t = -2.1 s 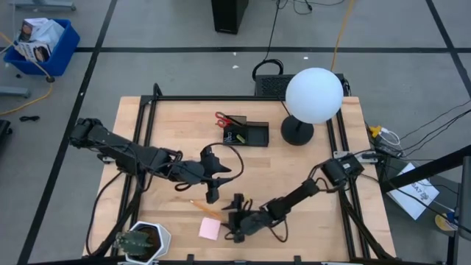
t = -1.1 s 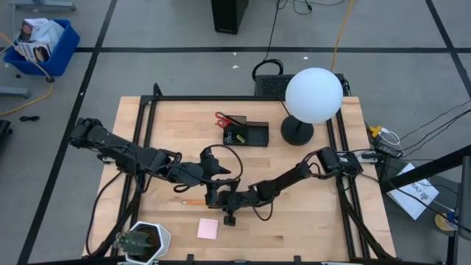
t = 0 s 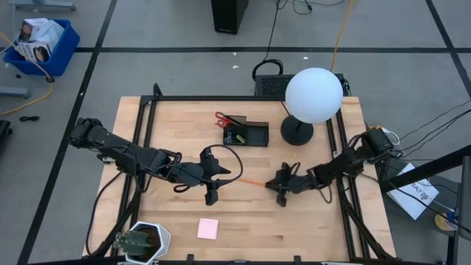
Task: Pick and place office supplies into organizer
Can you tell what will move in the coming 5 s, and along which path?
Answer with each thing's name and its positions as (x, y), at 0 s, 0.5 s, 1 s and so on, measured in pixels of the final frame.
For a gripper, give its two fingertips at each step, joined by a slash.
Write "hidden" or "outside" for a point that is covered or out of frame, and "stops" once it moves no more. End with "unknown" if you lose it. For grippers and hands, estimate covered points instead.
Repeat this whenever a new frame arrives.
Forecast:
orange pencil: (252, 182) (254, 182) (256, 182) (257, 181) (256, 180) (256, 180) (255, 181) (253, 180) (249, 178) (245, 176) (242, 175)
robot's right gripper: (267, 184)/(267, 183) (265, 184)/(267, 175) (264, 186)/(267, 177) (269, 185)/(270, 179) (270, 184)/(270, 183) (267, 189)/(267, 188) (264, 186)/(264, 185) (262, 182)/(262, 181) (262, 181)/(262, 180) (255, 177)/(255, 177) (251, 175)/(251, 174)

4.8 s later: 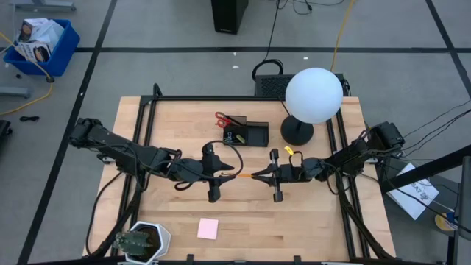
orange pencil: (242, 175) (243, 174) (244, 173) (238, 161) (231, 132) (229, 126) (227, 120) (229, 122) stops
robot's left gripper: (234, 168)/(236, 176) (236, 171)/(236, 173) (236, 170)/(236, 171) (233, 159)/(233, 160) (228, 130)/(228, 131) (223, 106)/(223, 107) (224, 112)/(225, 113) (230, 117)/(231, 118) (231, 119)/(233, 121) (229, 118)/(236, 125) (228, 135)/(232, 145)
robot's right gripper: (251, 176)/(251, 175) (251, 174)/(251, 174) (251, 175)/(251, 172) (255, 190)/(254, 183) (261, 204)/(259, 197) (262, 202)/(260, 196) (262, 201)/(260, 195) (261, 201)/(260, 195) (261, 202)/(259, 195) (260, 203)/(258, 197) (251, 206)/(250, 200)

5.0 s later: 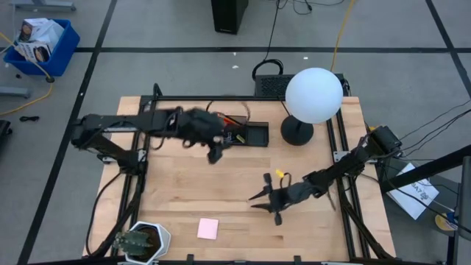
pink sticky note pad: (208, 228) (208, 228) (208, 228) (208, 228) (208, 228) (208, 228) (208, 228) (208, 228) (209, 228) (213, 227) (223, 220)
robot's left gripper: (228, 135)/(232, 145) (220, 174)/(220, 185) (215, 180)/(214, 192) (215, 181)/(213, 194) (206, 188)/(208, 199) (210, 197)/(213, 208) (197, 206)/(203, 212) (195, 214)/(204, 216) (194, 230)/(203, 233) (201, 232)/(210, 235) (213, 223)/(213, 223)
robot's right gripper: (251, 206)/(250, 200) (238, 216)/(234, 210) (224, 229)/(219, 224) (223, 229)/(218, 223) (228, 220)/(225, 210) (255, 202)/(254, 192) (275, 184)/(275, 176) (277, 187)/(277, 178) (279, 192)/(278, 183) stops

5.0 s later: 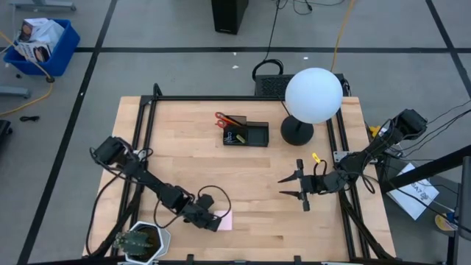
pink sticky note pad: (223, 220) (235, 205) (249, 184) (258, 173) (266, 165) (269, 163) (269, 166) (269, 166) (269, 166) stops
robot's left gripper: (213, 223)/(213, 223) (226, 210)/(226, 210) (241, 192)/(241, 192) (250, 173)/(250, 173) (257, 163)/(257, 163) (259, 172)/(259, 172) (259, 173)/(259, 173) (259, 173)/(259, 173) (259, 172)/(259, 172) (260, 173)/(260, 173) (246, 171)/(248, 174)
robot's right gripper: (279, 191)/(278, 183) (279, 191)/(278, 183) (281, 189)/(280, 180) (293, 178)/(291, 169) (291, 170)/(291, 162) (290, 170)/(290, 164) (286, 168)/(286, 164) (278, 169)/(278, 164) (277, 169)/(276, 165) (271, 170)/(271, 170) (274, 173)/(274, 173)

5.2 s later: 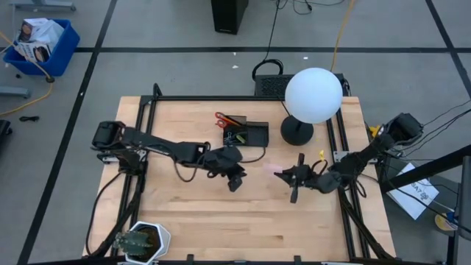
pink sticky note pad: (273, 169) (268, 166) (260, 157) (254, 145) (255, 139) (257, 132) stops
robot's left gripper: (244, 170)/(246, 174) (231, 176)/(231, 182) (206, 170)/(204, 176) (198, 173)/(196, 179) (195, 178)/(192, 183) (194, 179)/(191, 185) (193, 181)/(191, 187) (193, 182)/(191, 187) (196, 173)/(194, 179) stops
robot's right gripper: (274, 173)/(274, 173) (273, 168)/(273, 168) (258, 160)/(258, 160) (258, 141)/(258, 141) (260, 137)/(260, 137) (260, 133)/(260, 133) (258, 135)/(258, 133) (257, 142)/(258, 133) (249, 154)/(252, 142) (256, 187)/(256, 174) (276, 193)/(273, 181)

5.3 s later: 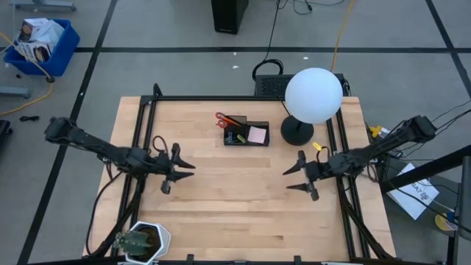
robot's left gripper: (196, 169)/(195, 174) (189, 163)/(188, 168) (185, 157)/(183, 162) (187, 155)/(187, 161) stops
robot's right gripper: (286, 187)/(282, 175) (296, 184)/(292, 172) (300, 177)/(297, 165) (297, 179)/(294, 167) stops

